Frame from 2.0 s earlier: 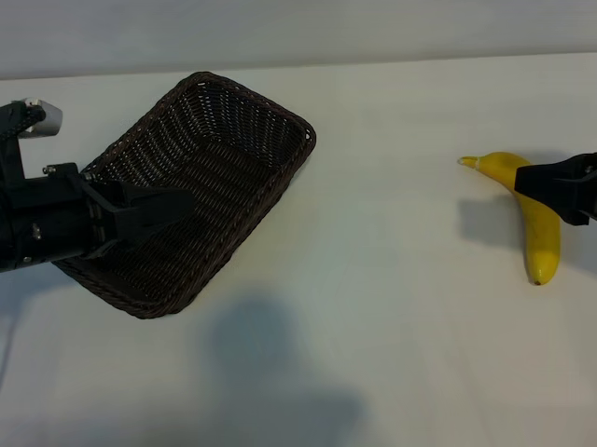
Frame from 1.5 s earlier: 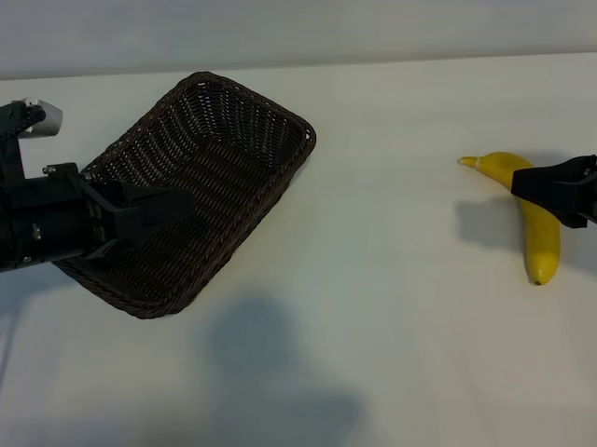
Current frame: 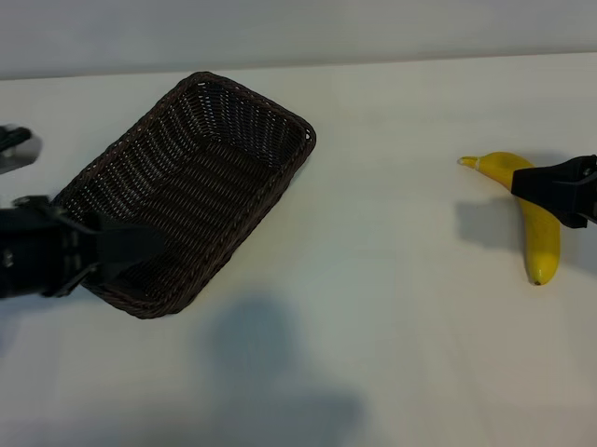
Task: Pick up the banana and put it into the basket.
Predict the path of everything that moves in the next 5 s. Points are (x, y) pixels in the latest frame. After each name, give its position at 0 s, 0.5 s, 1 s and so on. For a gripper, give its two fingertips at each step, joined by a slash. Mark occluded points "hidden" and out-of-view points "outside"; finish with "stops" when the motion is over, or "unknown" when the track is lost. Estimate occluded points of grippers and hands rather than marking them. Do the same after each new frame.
dark brown wicker basket: (181, 194) (181, 194) (181, 194) (181, 194) (181, 194) (181, 194) (181, 194) (186, 203) (197, 211) (217, 186) (243, 173)
robot's left gripper: (130, 244)/(158, 240) (46, 292)/(83, 279) (26, 291)/(63, 272) (70, 291)/(102, 271) (72, 288)/(104, 267) (77, 286)/(108, 264) (80, 285)/(110, 264) (84, 268)/(98, 257) (83, 254)/(93, 247) (91, 165)/(102, 161) (137, 172)/(147, 169)

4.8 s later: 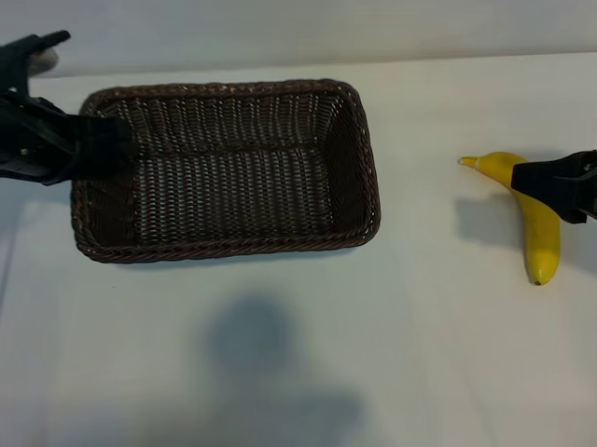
dark brown wicker basket: (227, 172) (260, 174) (286, 181) (279, 181) (281, 187) stops
robot's left gripper: (107, 166)/(118, 163) (164, 170)/(173, 166) (179, 177)/(188, 174) (165, 177)/(174, 174) (172, 187)/(182, 183) (172, 188)/(185, 184) (152, 189)/(187, 180) (127, 180)/(166, 173) (83, 192)/(126, 191) outside/(27, 198) outside/(39, 261)

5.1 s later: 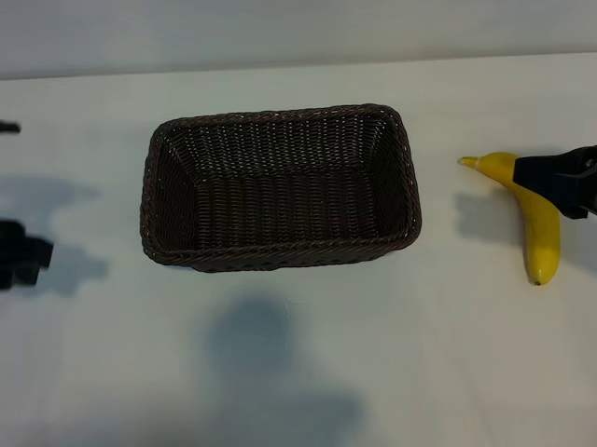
robot's left gripper: outside/(33, 270) outside/(4, 359) outside outside outside outside outside outside stops
robot's right gripper: (523, 171)/(555, 169) (523, 171)/(555, 169) (522, 171)/(555, 169) (522, 171)/(555, 169) (525, 169)/(558, 167) (534, 162)/(568, 161) (540, 158)/(575, 158) (547, 120)/(584, 116) (533, 128)/(568, 124) (550, 156)/(592, 150) (536, 184)/(577, 174)

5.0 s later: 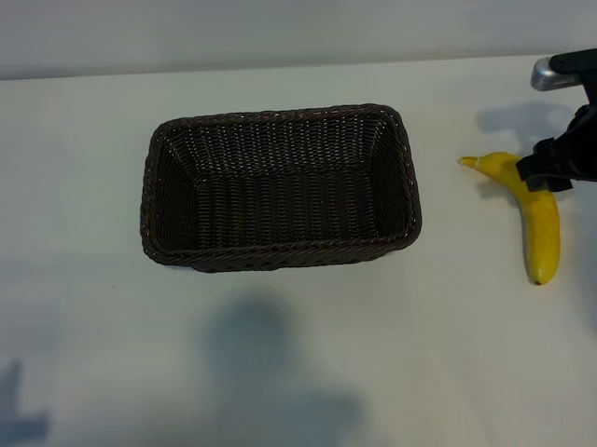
yellow banana: (529, 205) (529, 205) (529, 205) (529, 205) (529, 205) (533, 184) (518, 137) (465, 100) (368, 112) (311, 128) (303, 147)
robot's right gripper: (536, 184)/(577, 174) (538, 197)/(579, 187) (522, 202)/(560, 190) (519, 209)/(556, 197) (522, 209)/(550, 201) (524, 197)/(553, 188) (527, 135)/(557, 126) (450, 97)/(478, 83) (354, 115)/(375, 90) (303, 134)/(317, 104) (292, 154)/(301, 124)

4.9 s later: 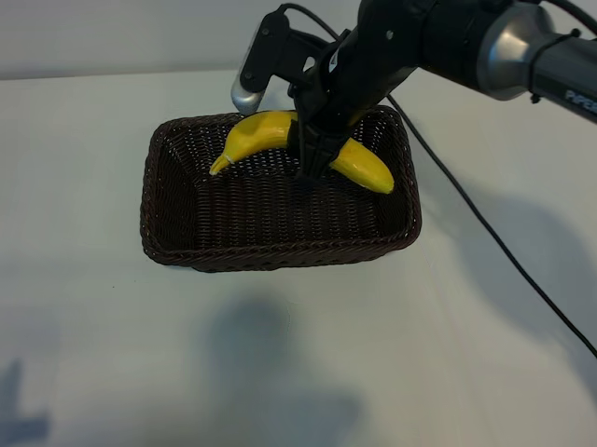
yellow banana: (303, 145) (300, 157) (297, 168) (296, 181) (297, 187) stops
robot's right gripper: (295, 152)/(305, 122) (284, 168)/(292, 140) (289, 183)/(295, 155) (287, 184)/(295, 151) (285, 161)/(294, 125) (329, 114)/(346, 76) (445, 90)/(476, 63) (528, 101)/(563, 89) (576, 96)/outside outside outside

